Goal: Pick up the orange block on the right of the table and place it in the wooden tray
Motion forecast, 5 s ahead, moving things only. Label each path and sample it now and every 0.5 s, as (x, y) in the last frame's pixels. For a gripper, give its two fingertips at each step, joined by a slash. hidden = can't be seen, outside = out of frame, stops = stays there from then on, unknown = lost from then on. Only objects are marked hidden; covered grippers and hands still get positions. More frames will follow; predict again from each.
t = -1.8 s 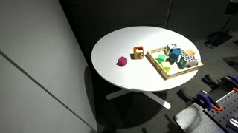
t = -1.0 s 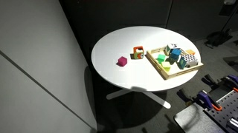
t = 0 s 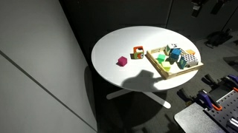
gripper: (214, 15)/(195, 18) (206, 22)/(189, 25) (203, 28)/(188, 30) (203, 29)/(187, 31) (204, 30)/(188, 32) (208, 30)/(193, 32) (208, 35)/(193, 36) (206, 41)/(192, 41) (203, 44)/(189, 42) (199, 48)/(187, 44) (196, 52)/(185, 48)

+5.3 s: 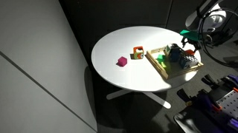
orange block: (190, 53) (190, 53) (190, 53) (190, 53) (190, 53) (190, 53) (190, 53) (190, 53) (190, 49) (187, 45) (182, 46)
gripper: (194, 53)/(184, 48) (193, 53)/(184, 49) (193, 52)/(183, 47) (194, 52)/(184, 48) (196, 52)/(185, 48) (197, 53)/(186, 49) (197, 55)/(186, 51) (194, 55)/(187, 52) (194, 49)/(188, 48) (193, 44)/(185, 43) (186, 44)/(179, 44)

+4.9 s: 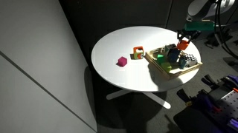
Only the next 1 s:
orange block: (183, 45) (182, 50) (181, 55)
blue block: (174, 54) (173, 58) (173, 62)
gripper: (188, 44)/(180, 44) (186, 44)/(175, 45) (189, 44)/(176, 45)

